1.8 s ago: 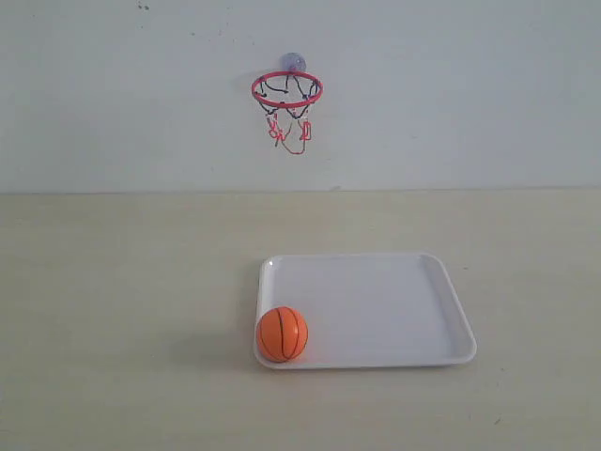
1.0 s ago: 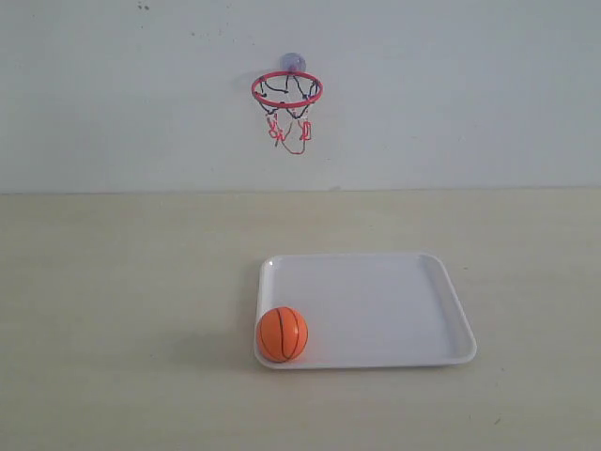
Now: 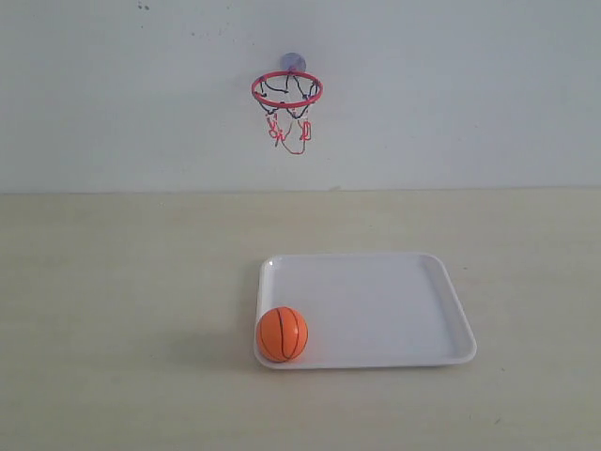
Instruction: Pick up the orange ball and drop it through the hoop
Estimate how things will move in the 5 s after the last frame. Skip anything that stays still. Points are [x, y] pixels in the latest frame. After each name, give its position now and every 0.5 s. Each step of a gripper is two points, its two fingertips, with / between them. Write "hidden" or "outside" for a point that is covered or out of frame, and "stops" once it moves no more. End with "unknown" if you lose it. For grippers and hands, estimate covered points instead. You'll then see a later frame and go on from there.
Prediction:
robot's right gripper: outside outside outside [570, 253]/[570, 254] [344, 239]/[344, 239] [296, 297]/[349, 280] [254, 318]/[310, 301] [244, 312]/[315, 298] [247, 327]/[315, 313] [253, 334]/[313, 321] [263, 333]/[304, 325]

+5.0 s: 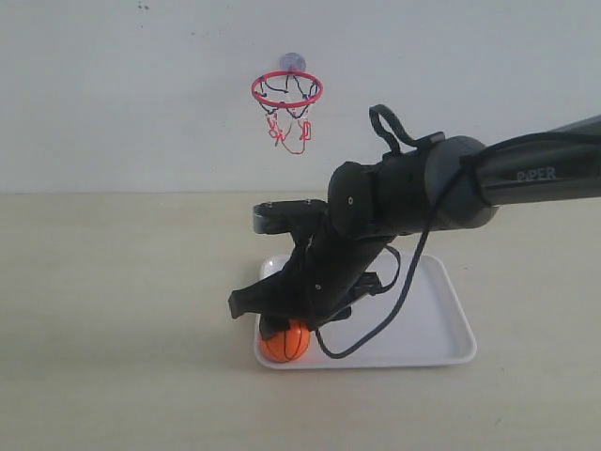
small orange basketball: [285, 335] [285, 240] [372, 162] [432, 180] [357, 123] [333, 98] [309, 74] [285, 49] [291, 52] [290, 83] [242, 147]
robot's right gripper: [263, 333]/[304, 325] [264, 247]/[305, 230] [346, 166]/[388, 143] [413, 180]/[453, 167] [344, 125]/[379, 116] [306, 40]/[338, 30] [273, 50]/[305, 40] [273, 54]/[304, 44] [275, 57]/[307, 47] [281, 66]/[312, 57] [282, 64]/[323, 55]

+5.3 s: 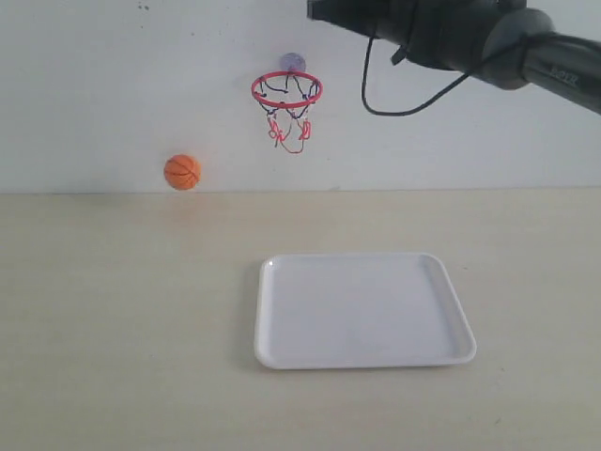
robot's right gripper: outside [430, 101]/[431, 101] [402, 163]/[402, 163] [386, 271]/[386, 271] [386, 272]/[386, 272] [386, 272]/[386, 272] [391, 205]/[391, 205] outside outside outside outside

